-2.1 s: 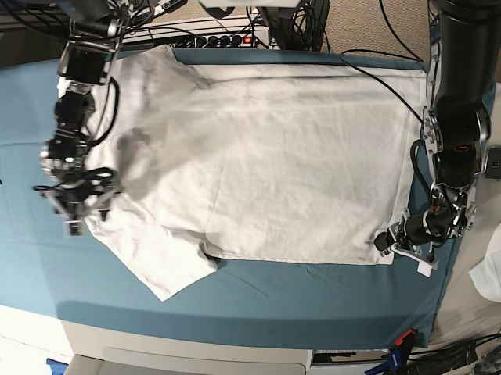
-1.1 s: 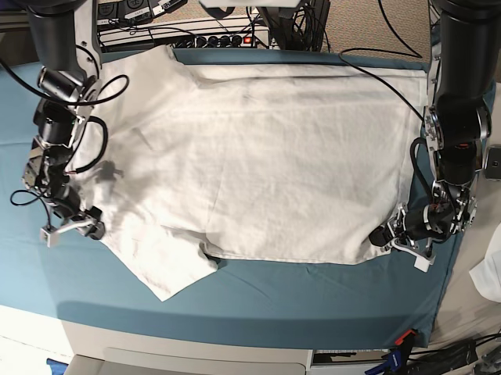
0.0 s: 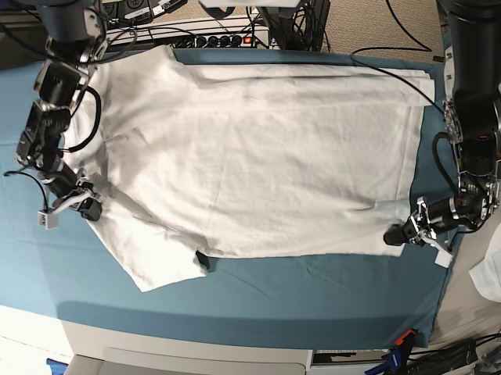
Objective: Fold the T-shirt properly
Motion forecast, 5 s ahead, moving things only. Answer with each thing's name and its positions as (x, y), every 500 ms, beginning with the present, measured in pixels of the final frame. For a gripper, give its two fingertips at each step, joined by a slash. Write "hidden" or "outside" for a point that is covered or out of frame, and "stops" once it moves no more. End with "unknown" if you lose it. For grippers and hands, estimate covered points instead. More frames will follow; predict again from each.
white T-shirt: (241, 162) (240, 148) (238, 133) (237, 121) stops
robot's left gripper: (391, 245)/(390, 246) (408, 223)/(407, 223) (417, 192)/(416, 192) (416, 170)/(415, 170) (413, 152)/(413, 152) (410, 145)/(409, 145) (429, 166)/(424, 163) (453, 192)/(448, 189) (453, 192)/(448, 189) (453, 191)/(447, 188) (441, 191)/(436, 188)
robot's right gripper: (103, 213)/(102, 213) (89, 198)/(87, 198) (92, 169)/(91, 170) (71, 142)/(69, 142) (72, 133)/(70, 133) (72, 130)/(69, 130) (72, 144)/(60, 146) (83, 179)/(71, 180) (103, 142)/(93, 143) (87, 119)/(76, 122) (88, 184)/(78, 183)

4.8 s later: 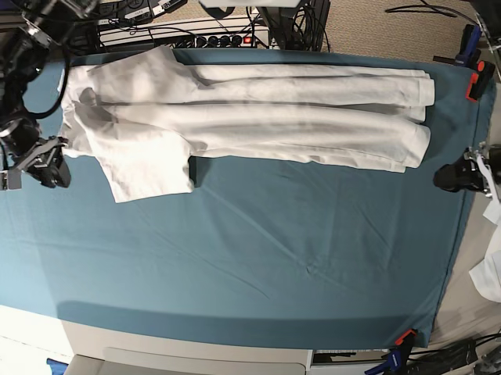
robot's right gripper: (71, 175)/(59, 176) (126, 188)/(119, 184) (129, 181)/(129, 181) (136, 172)/(135, 172) (107, 176)/(92, 173) (141, 184)/(132, 183) (139, 183)/(137, 184) (161, 116)/(159, 117) (174, 102)/(172, 104) (187, 76)/(182, 80) (191, 78)/(180, 88)

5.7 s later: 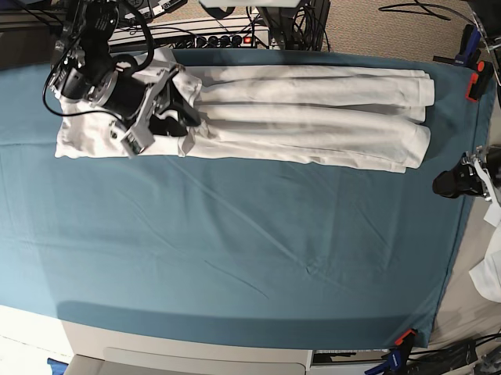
white T-shirt: (244, 112) (244, 112) (244, 112) (244, 112) (242, 112) (220, 111) (195, 110) (182, 111) stops
robot's left gripper: (443, 197)/(438, 194) (460, 165)/(451, 163) (429, 123)/(420, 122) (418, 133)/(409, 132) (407, 135)/(406, 135) (342, 139)/(341, 138) (230, 135)/(229, 133) (199, 127)/(197, 124) (213, 138)/(199, 117) (261, 115)/(259, 113) (274, 116)/(273, 114)
robot's right gripper: (197, 114)/(186, 124) (176, 166)/(162, 175) (126, 173)/(111, 174) (123, 172)/(108, 173) (122, 171)/(106, 172) (93, 144)/(79, 142) (79, 135)/(66, 132) stops

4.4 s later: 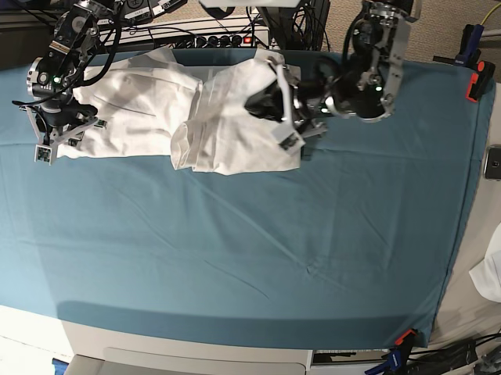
robot's left gripper: (251, 114)/(247, 109) (278, 116)/(276, 114) (257, 116)/(255, 114) (264, 96)/(259, 92) (226, 86)/(219, 73) (364, 170)/(350, 159) (394, 156)/(380, 146) (419, 161)/(405, 153) (442, 150)/(427, 143) stops
robot's right gripper: (79, 135)/(66, 132) (82, 137)/(69, 133) (82, 137)/(69, 133) (82, 138)/(69, 135) (82, 138)/(69, 135) (42, 140)/(24, 135) (51, 109)/(45, 100) (72, 116)/(67, 109) (74, 131)/(69, 125) (87, 132)/(81, 126) (85, 129)/(83, 127)

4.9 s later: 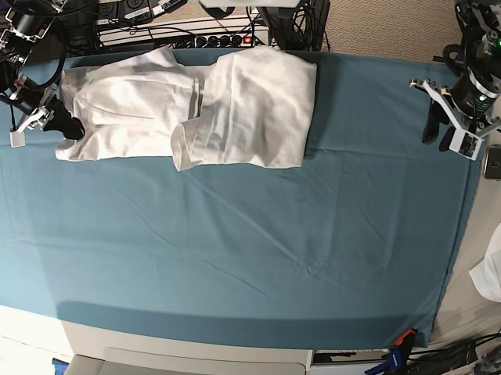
white T-shirt: (189, 109) (193, 110) (223, 108) (239, 107) stops
robot's left gripper: (442, 150)/(427, 143) (445, 148)/(431, 144) (444, 136)/(431, 133) stops
robot's right gripper: (86, 130)/(81, 125) (86, 134)/(85, 133) (175, 119)/(173, 121) (261, 100)/(258, 102) (261, 122)/(258, 124) (261, 130)/(257, 132) (268, 131)/(254, 139) (266, 169)/(251, 181) (121, 144)/(120, 144) (202, 110)/(201, 111) (280, 79)/(280, 80)

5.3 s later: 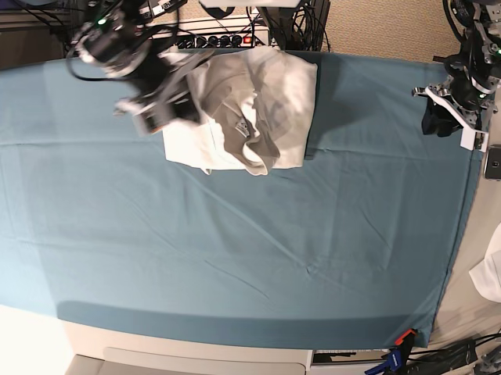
robot's left gripper: (441, 137)/(428, 135) (439, 138)/(426, 136) (433, 136)/(421, 134) (433, 136)/(421, 134) (427, 119)/(410, 116) (425, 115)/(407, 111) (424, 114)/(407, 111) (396, 91)/(376, 85) (329, 83)/(307, 74) (331, 83)/(311, 74) (315, 80)/(292, 67)
robot's right gripper: (211, 110)/(210, 111) (172, 108)/(171, 109) (229, 95)/(229, 96) (283, 91)/(283, 91) (165, 162)/(145, 166) (128, 156)/(114, 153) (183, 148)/(173, 148) (182, 147)/(180, 147) (188, 147)/(186, 147) stops

